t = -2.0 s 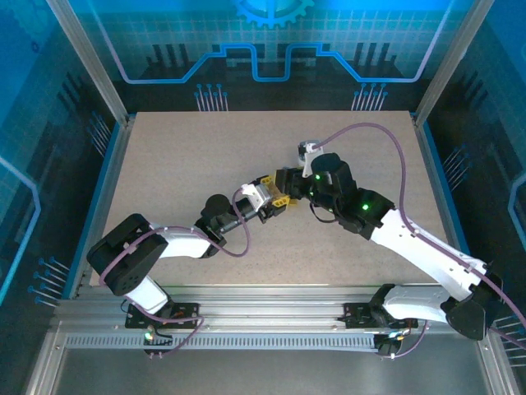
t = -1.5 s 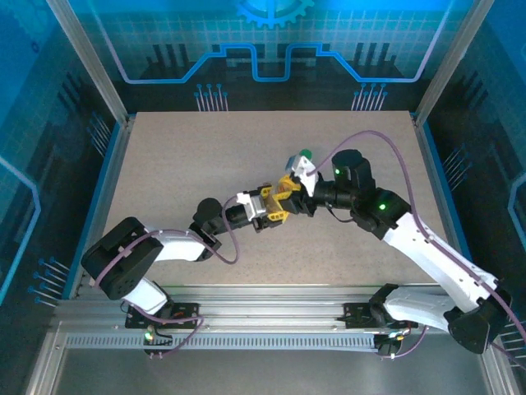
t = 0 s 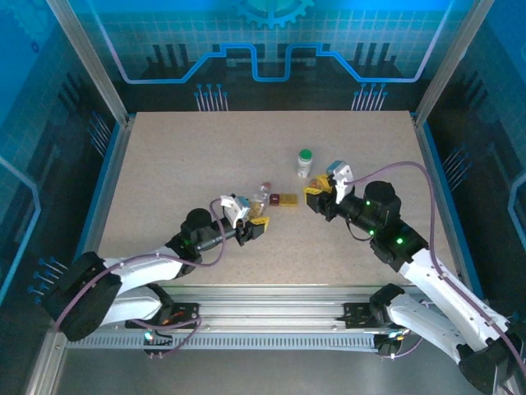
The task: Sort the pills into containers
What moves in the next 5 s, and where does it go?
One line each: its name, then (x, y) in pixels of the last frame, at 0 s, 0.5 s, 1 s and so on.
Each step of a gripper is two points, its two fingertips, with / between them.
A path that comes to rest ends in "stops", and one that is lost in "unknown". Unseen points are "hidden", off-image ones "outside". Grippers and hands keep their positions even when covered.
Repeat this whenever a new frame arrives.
gold bottle cap: (315, 184) (309, 192) (305, 197) stops
robot's left gripper: (259, 206)/(267, 218) (251, 220)/(261, 229) (252, 216)/(262, 224) (252, 213)/(262, 220) (250, 217)/(261, 223) (249, 216)/(259, 222) (249, 211)/(260, 218) (248, 211)/(258, 219) stops
robot's right gripper: (306, 187)/(314, 179) (298, 200)/(306, 194) stops

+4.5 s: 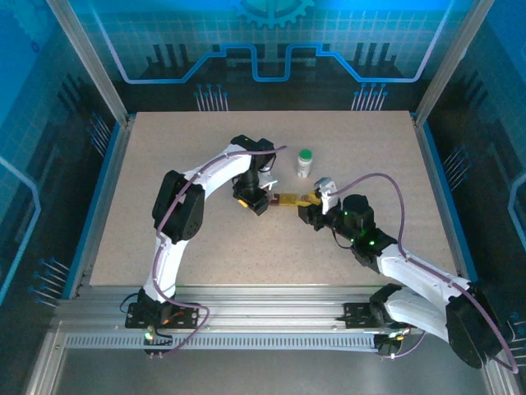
clear glass pill bottle: (261, 196) (260, 195) (259, 195) (258, 195) (257, 196) (257, 194) (255, 192) (255, 192) (264, 196) (271, 200) (270, 206)
gold bottle cap: (305, 197) (305, 198) (304, 199) (304, 199) (302, 201) (301, 202) (301, 202) (300, 200) (297, 197) (293, 196) (286, 203)
robot's left gripper: (247, 207)/(257, 215) (245, 210)/(255, 217) (245, 205)/(255, 212) (243, 204)/(253, 211) (241, 207)/(251, 214) (242, 206)/(252, 214) (242, 206)/(253, 213) (243, 190)/(254, 198) (269, 189)/(276, 206) (278, 197)/(283, 215) (279, 202)/(283, 221)
robot's right gripper: (298, 201)/(306, 196) (298, 202)/(306, 196) (297, 203)/(305, 197) (297, 203)/(304, 197) (296, 205)/(303, 199) (295, 206)/(302, 200) (294, 207)/(302, 201) (293, 193)/(301, 186) (290, 187)/(295, 176) (284, 203)/(285, 188) (277, 213)/(276, 198)

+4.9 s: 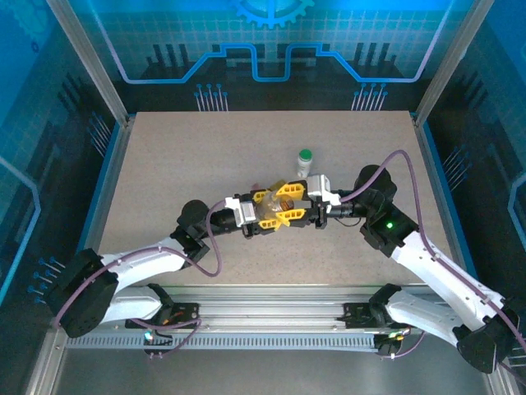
clear glass pill bottle: (270, 205) (270, 208) (272, 211) (273, 213) (273, 211) (271, 197) (272, 193) (277, 204) (278, 204) (277, 206) (275, 212)
gold bottle cap: (287, 203) (285, 204) (286, 203) (285, 207) (281, 204) (277, 187) (280, 186) (284, 198) (285, 198) (285, 200) (285, 207)
robot's left gripper: (278, 200)/(282, 218) (281, 205)/(284, 224) (283, 207)/(285, 226) (285, 211)/(286, 229) (282, 210)/(284, 228) (274, 190)/(281, 206) (272, 185)/(281, 200) (279, 193)/(288, 209) (280, 193)/(289, 209) (279, 193)/(286, 210) (282, 208)/(285, 226)
robot's right gripper: (278, 212)/(277, 197) (276, 214)/(275, 199) (277, 209)/(277, 194) (279, 216)/(278, 202) (271, 215)/(270, 202) (270, 189)/(277, 181) (273, 178)/(283, 176) (274, 174)/(292, 173) (276, 173)/(299, 171) (283, 181)/(300, 164) (281, 211)/(281, 189)

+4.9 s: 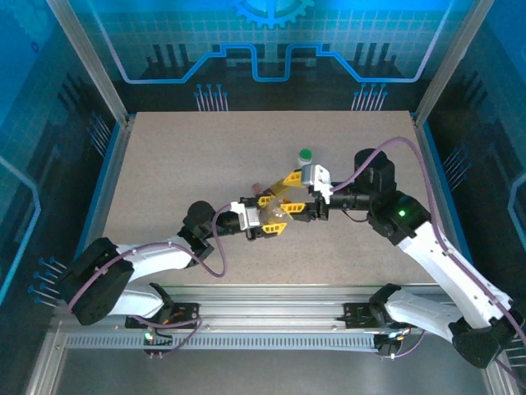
clear glass pill bottle: (275, 211) (275, 215) (275, 215) (275, 209) (273, 202) (273, 202) (274, 205) (274, 208) (274, 209) (272, 205) (267, 196)
gold bottle cap: (285, 206) (286, 210) (286, 209) (284, 202) (280, 196) (281, 196) (282, 199) (283, 203) (284, 204) (280, 197) (275, 189)
robot's left gripper: (282, 204)/(285, 223) (283, 211)/(285, 229) (283, 212)/(285, 230) (281, 204)/(284, 222) (277, 196)/(283, 212) (277, 195)/(284, 211) (279, 201)/(284, 218) (280, 203)/(283, 220) (280, 205)/(283, 223) (277, 203)/(282, 220) (268, 190)/(276, 205)
robot's right gripper: (283, 205)/(285, 184) (282, 221)/(279, 202) (282, 219)/(279, 202) (277, 204)/(280, 191) (273, 182)/(284, 176) (272, 171)/(293, 161) (286, 193)/(294, 170) (280, 216)/(279, 191) (280, 211)/(279, 197) (276, 203)/(279, 193) (277, 187)/(285, 184)

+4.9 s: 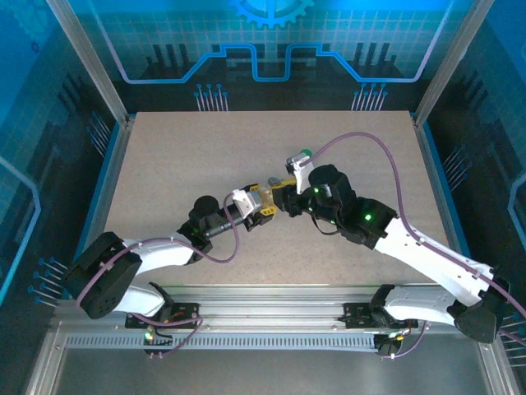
clear glass pill bottle: (266, 195) (270, 201) (273, 207) (274, 211) (274, 213) (274, 214) (273, 214) (273, 213) (272, 207) (271, 201) (271, 203)
gold bottle cap: (275, 188) (279, 194) (283, 201) (284, 207) (284, 209) (284, 210) (283, 209) (282, 207) (279, 202) (277, 196) (277, 198)
robot's left gripper: (269, 192)/(277, 206) (273, 191)/(280, 206) (278, 200)/(282, 217) (280, 208)/(282, 226) (281, 210)/(282, 228) (281, 210)/(282, 228) (281, 211)/(282, 229) (281, 211)/(282, 229) (277, 203)/(280, 220) stops
robot's right gripper: (275, 189)/(283, 185) (274, 183)/(293, 177) (290, 199)/(298, 178) (284, 222)/(282, 200) (282, 222)/(280, 200) (281, 220)/(279, 200) (280, 218)/(279, 202) (278, 214)/(278, 201) (275, 203)/(281, 194) (275, 206)/(287, 190) (269, 208)/(279, 188)

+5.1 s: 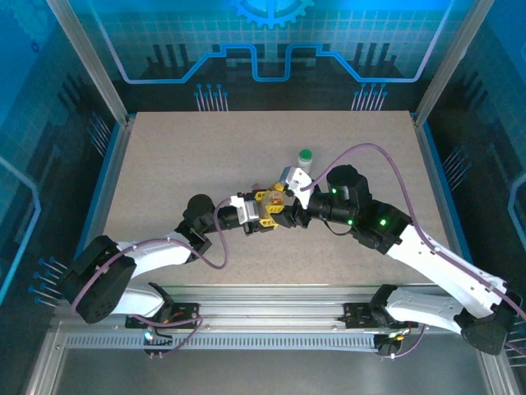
clear glass pill bottle: (271, 203) (272, 203) (272, 201) (272, 198) (315, 178) (331, 157) (328, 139) stops
gold bottle cap: (277, 198) (278, 197) (279, 194) (279, 191) (318, 172) (333, 151) (330, 132) stops
robot's left gripper: (277, 200)/(281, 217) (278, 201)/(281, 218) (278, 199)/(282, 219) (271, 185)/(283, 219) (225, 163)/(253, 175) (207, 174)/(235, 174) (209, 177)/(236, 177) (210, 177)/(237, 177) (210, 177)/(237, 176) (212, 184)/(237, 182) (211, 187)/(235, 183)
robot's right gripper: (268, 207)/(277, 188) (268, 204)/(274, 192) (269, 204)/(274, 192) (274, 197)/(281, 186) (320, 168)/(330, 164) (328, 150)/(338, 147) (320, 131)/(329, 129) (325, 130)/(334, 129) (325, 135)/(340, 134) (325, 147)/(338, 145) (277, 179)/(289, 171)

